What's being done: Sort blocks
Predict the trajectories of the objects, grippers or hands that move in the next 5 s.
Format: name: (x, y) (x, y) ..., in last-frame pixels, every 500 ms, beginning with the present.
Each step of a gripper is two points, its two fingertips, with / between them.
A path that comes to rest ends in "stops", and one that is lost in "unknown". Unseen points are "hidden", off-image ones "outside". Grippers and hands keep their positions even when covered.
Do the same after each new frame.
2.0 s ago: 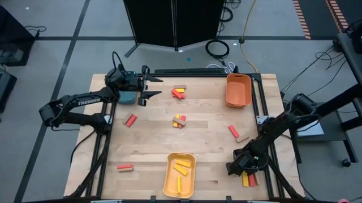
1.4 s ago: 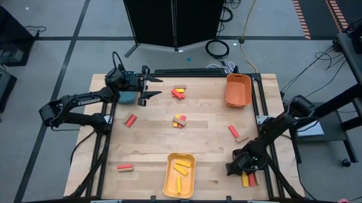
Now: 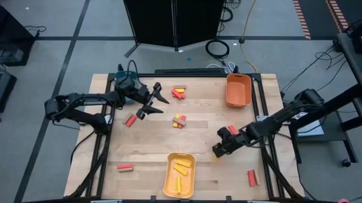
yellow block: (216, 155) (201, 127) (195, 118) (189, 116) (187, 114) (183, 115) (178, 117) (178, 116) (178, 119) (177, 126) (174, 145)
robot's left gripper: (169, 104)/(164, 112) (177, 109)/(172, 116) (179, 110)/(176, 118) (181, 111)/(178, 119) (182, 111)/(180, 119) (183, 113)/(180, 121) (182, 116)/(179, 124) (182, 117)/(180, 122) (183, 115)/(181, 118) (180, 129)/(179, 133) (173, 156)/(173, 159)
robot's right gripper: (214, 150)/(215, 149) (200, 125)/(200, 123) (194, 116)/(195, 115) (189, 114)/(190, 113) (187, 113)/(187, 111) (185, 115)/(185, 113) (178, 117)/(179, 115) (178, 117)/(178, 115) (178, 116)/(180, 112) (187, 119)/(190, 109) (190, 128)/(192, 117)

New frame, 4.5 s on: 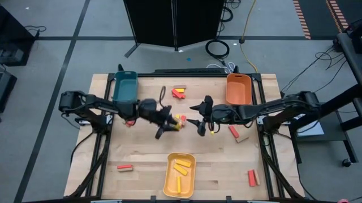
yellow block: (177, 126) (174, 145) (172, 164) (173, 173) (176, 174) stops
robot's left gripper: (180, 129)/(179, 133) (173, 156)/(173, 159) (170, 172)/(171, 174) (173, 174)/(176, 176) (171, 160)/(174, 166) (167, 112)/(169, 120) (167, 81)/(170, 88) (169, 70)/(170, 77) (172, 70)/(174, 76) (172, 71)/(174, 78) (174, 79)/(175, 86)
robot's right gripper: (187, 119)/(190, 109) (190, 128)/(192, 117) (188, 130)/(190, 119) (188, 130)/(189, 119) (188, 130)/(189, 119) (188, 124)/(189, 114) (190, 116)/(193, 106) (188, 102)/(193, 94) stops

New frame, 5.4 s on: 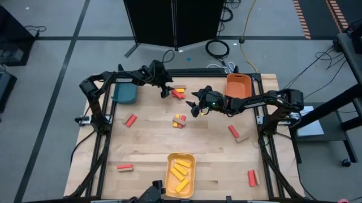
robot's left gripper: (173, 82)/(174, 89) (173, 85)/(174, 93) (174, 86)/(175, 93) (171, 82)/(172, 89) (166, 88)/(167, 93) (165, 91)/(166, 97) stops
robot's right gripper: (186, 100)/(191, 94) (186, 101)/(191, 94) (185, 102)/(190, 95) (183, 100)/(188, 93) (169, 101)/(173, 94) (165, 101)/(169, 95) (165, 101)/(170, 95) (166, 99)/(171, 93) (172, 96)/(179, 91) (174, 95)/(181, 90) (178, 98)/(183, 94)

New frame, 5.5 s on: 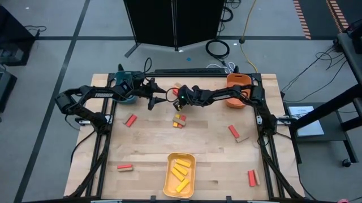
red block: (178, 94) (180, 95) hidden (192, 95) stops
yellow block: (183, 163) (183, 163) (183, 163) (183, 163) (183, 163) (183, 163) (182, 163) (181, 164) (179, 165) (178, 165) (176, 166)
robot's left gripper: (167, 93)/(167, 100) (166, 91)/(167, 98) (167, 92)/(168, 99) (165, 89)/(165, 96) (171, 87)/(170, 93) (172, 82)/(170, 89) (175, 85)/(173, 91) (174, 86)/(172, 93) (174, 87)/(171, 93) (173, 88)/(172, 92) (173, 88)/(172, 91)
robot's right gripper: (180, 97)/(181, 95) (188, 101)/(190, 99) (194, 96)/(196, 95) (193, 96)/(198, 91) (202, 92)/(207, 88) (207, 93)/(212, 89) (204, 93)/(209, 88) stops

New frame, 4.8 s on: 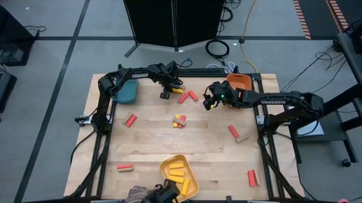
yellow block: (177, 90) (177, 87) (177, 94) (177, 146) (178, 182) (178, 189) stops
robot's left gripper: (173, 88)/(173, 91) (173, 85)/(172, 88) (172, 91)/(172, 93) (169, 146)/(168, 150) (171, 164)/(169, 168) (170, 129)/(169, 133) (169, 115)/(169, 118) (168, 108)/(168, 112) (169, 105)/(169, 112) stops
robot's right gripper: (203, 94)/(208, 90) (203, 94)/(208, 89) (203, 94)/(208, 89) (201, 100)/(205, 95) (198, 113)/(202, 107) (197, 115)/(200, 109) (187, 115)/(189, 109) (178, 112)/(181, 106) (175, 118)/(179, 112) (178, 120)/(182, 115) (189, 119)/(193, 114)

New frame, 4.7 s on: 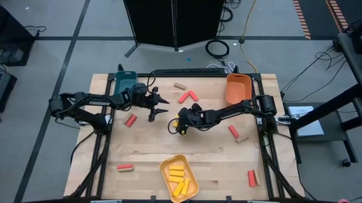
yellow block: (176, 120) (174, 120) (173, 120) (173, 120) (173, 121) (172, 120) (171, 119) (169, 123) (166, 147) (164, 166) (168, 171)
robot's left gripper: (169, 104)/(169, 111) (170, 104)/(169, 110) (173, 111)/(171, 118) (173, 115)/(170, 121) (172, 116)/(170, 122) (172, 116)/(170, 122) (170, 117)/(168, 120) (168, 121)/(166, 124) (165, 144)/(162, 146) (165, 162)/(161, 164) (168, 163)/(163, 167)
robot's right gripper: (181, 120)/(185, 114) (189, 117)/(194, 111) (197, 117)/(202, 111) (202, 116)/(207, 110) (201, 115)/(206, 110) (201, 115)/(206, 110) (201, 116)/(206, 111) (201, 114)/(206, 109) (199, 113)/(203, 108) (196, 112)/(200, 106) (195, 112)/(199, 107)

